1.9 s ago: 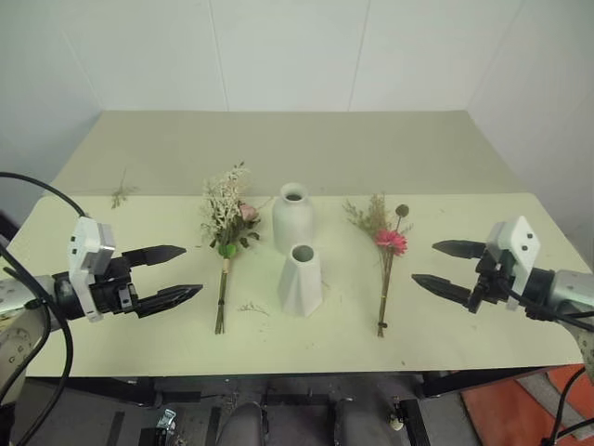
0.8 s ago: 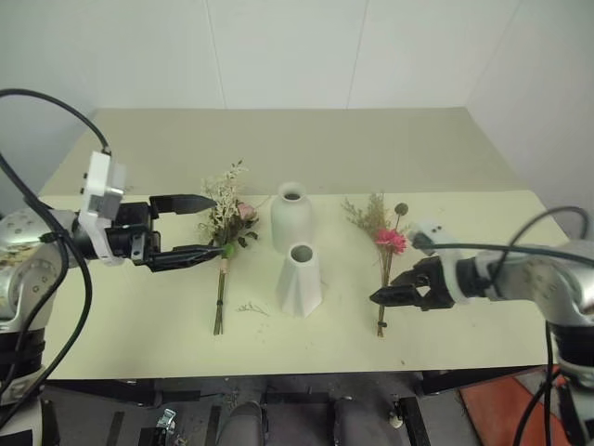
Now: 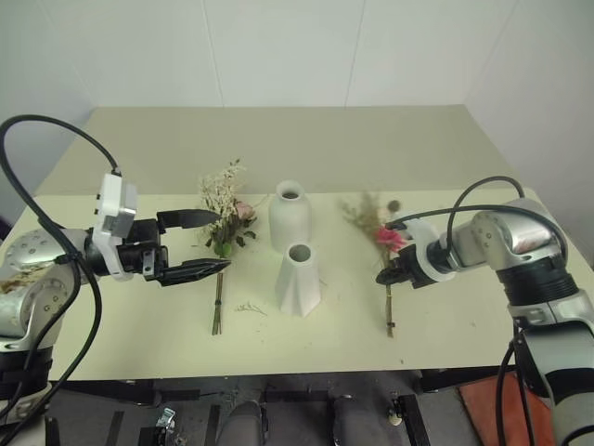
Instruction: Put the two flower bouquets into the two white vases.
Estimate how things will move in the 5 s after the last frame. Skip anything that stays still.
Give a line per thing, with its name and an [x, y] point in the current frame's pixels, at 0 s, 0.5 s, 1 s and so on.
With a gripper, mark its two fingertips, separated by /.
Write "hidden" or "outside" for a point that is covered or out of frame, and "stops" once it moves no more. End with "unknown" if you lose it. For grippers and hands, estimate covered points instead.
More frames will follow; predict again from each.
bouquet with bright pink daisy: [381, 245] [382, 228] [408, 48] [322, 30] [294, 62] [277, 82] [267, 121] [267, 128] stops
bouquet with pale pink roses: [226, 230] [226, 230] [226, 230] [226, 230] [226, 230] [226, 230] [226, 230] [226, 230] [226, 230] [230, 230] [218, 221]
left gripper: [221, 216]/[231, 262] [217, 213]/[228, 258] [213, 193]/[224, 236] [207, 185]/[223, 223] [205, 183]/[223, 221] [205, 183]/[223, 222] [199, 192]/[216, 231] [196, 225]/[212, 256] [210, 269]/[221, 274] [221, 272]/[231, 277] [197, 258]/[205, 260]
right gripper: [381, 276]/[376, 281] [395, 256]/[390, 261] [392, 99]/[385, 104] [310, 70]/[303, 74] [288, 120]/[282, 123] [282, 148]/[276, 151] [305, 162]/[280, 175] [355, 177]/[335, 204] [372, 182]/[368, 223] [371, 187]/[367, 230] [375, 190]/[368, 234]

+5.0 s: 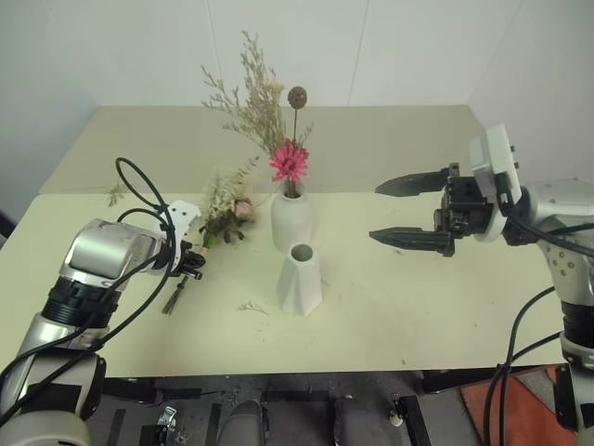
bouquet with pale pink roses: [218, 221] [150, 116] [142, 67] [212, 61] [283, 56] [298, 69] [309, 78] [314, 97] [313, 115] [308, 153] [304, 177]
left gripper: [197, 258]/[205, 260] [170, 193]/[182, 194] [183, 160]/[194, 162] [241, 151]/[252, 155] [300, 142]/[310, 148] [309, 164]/[319, 170] [313, 185]/[322, 191] [316, 203]/[325, 209] [314, 212]/[322, 219] [304, 225]/[315, 238] [249, 242]/[254, 267]
right gripper: [375, 190]/[368, 234] [376, 188]/[368, 232] [380, 192]/[371, 233] [389, 201]/[377, 240] [397, 211]/[382, 248] [403, 207]/[388, 244] [408, 203]/[390, 238] [408, 203]/[390, 237] [407, 205]/[389, 240] [407, 205]/[388, 241] [405, 213]/[387, 246]

